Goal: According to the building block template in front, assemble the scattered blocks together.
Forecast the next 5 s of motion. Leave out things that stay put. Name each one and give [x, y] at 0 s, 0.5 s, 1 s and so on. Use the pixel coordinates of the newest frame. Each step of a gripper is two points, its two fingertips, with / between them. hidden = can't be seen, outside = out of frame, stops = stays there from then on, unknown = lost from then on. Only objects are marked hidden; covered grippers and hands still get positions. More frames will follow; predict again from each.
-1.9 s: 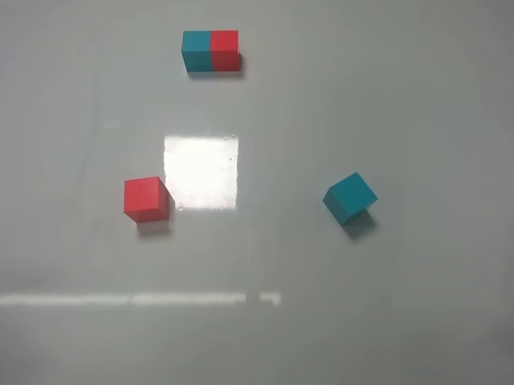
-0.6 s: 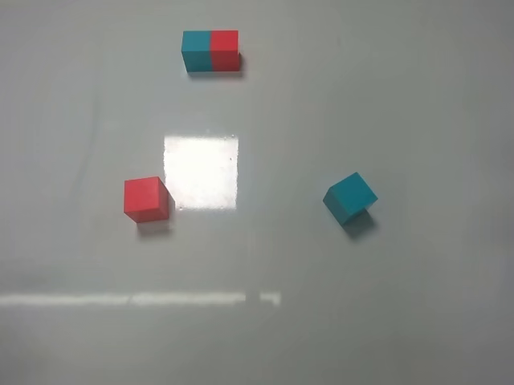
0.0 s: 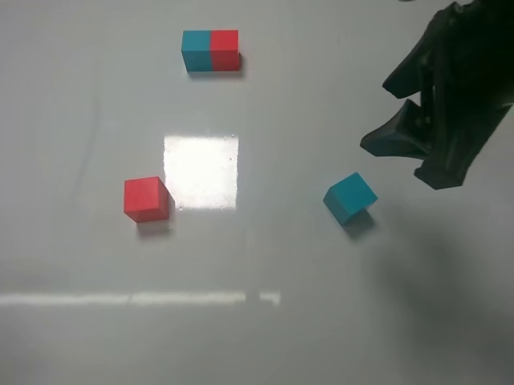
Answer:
red cube: [146, 199] [146, 199] [146, 199] [146, 199] [146, 199] [146, 199] [145, 201] [153, 136] [273, 32] [387, 98] [404, 193]
black robot gripper: [362, 144]/[385, 85] [222, 160]/[227, 92] [144, 179]/[139, 115] [128, 210]/[124, 151] [129, 226]/[127, 171] [139, 221]/[136, 175] [141, 221]/[137, 181] [147, 161]/[144, 117] [255, 59]/[275, 18] [362, 120]/[394, 82] [375, 206]/[416, 173]

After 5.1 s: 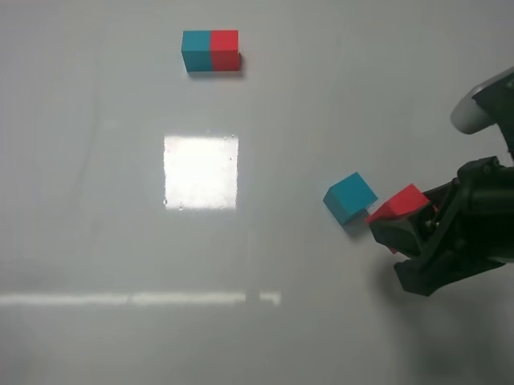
red cube: [402, 218] [379, 238] [373, 222] [370, 221] [367, 219] [358, 214] stops
teal cube: [350, 198] [350, 198] [350, 198] [349, 196] [347, 194] [339, 190] [338, 190] [337, 191] stops
black robot gripper: [373, 229]/[416, 197] [355, 250]/[394, 222] [351, 233]/[390, 207] [348, 232]/[386, 205] [344, 231]/[381, 204] [334, 227]/[372, 198] [332, 225]/[371, 196] [327, 225]/[372, 191] [323, 213]/[362, 181] [317, 217]/[358, 184] [320, 217]/[356, 186]

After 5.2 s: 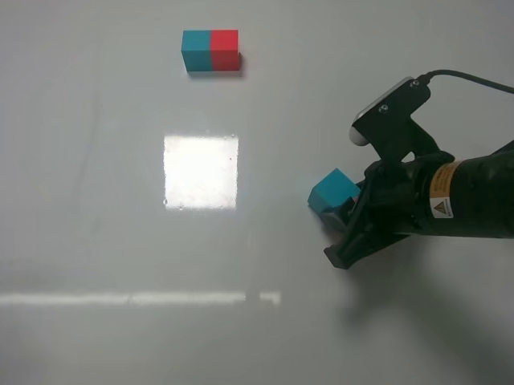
red cube: [354, 215] [285, 141] [227, 138] [208, 153] [204, 158] [205, 159] [207, 161] stops
teal cube: [334, 193] [253, 128] [193, 133] [175, 150] [171, 155] [171, 157] [173, 160] stops
black robot gripper: [321, 217]/[356, 186] [249, 157]/[273, 115] [199, 156]/[209, 118] [183, 172]/[189, 134] [179, 177]/[185, 138] [179, 176]/[184, 136] [178, 174]/[182, 132] [178, 172]/[181, 128] [252, 127]/[264, 101] [329, 80]/[350, 72] outside

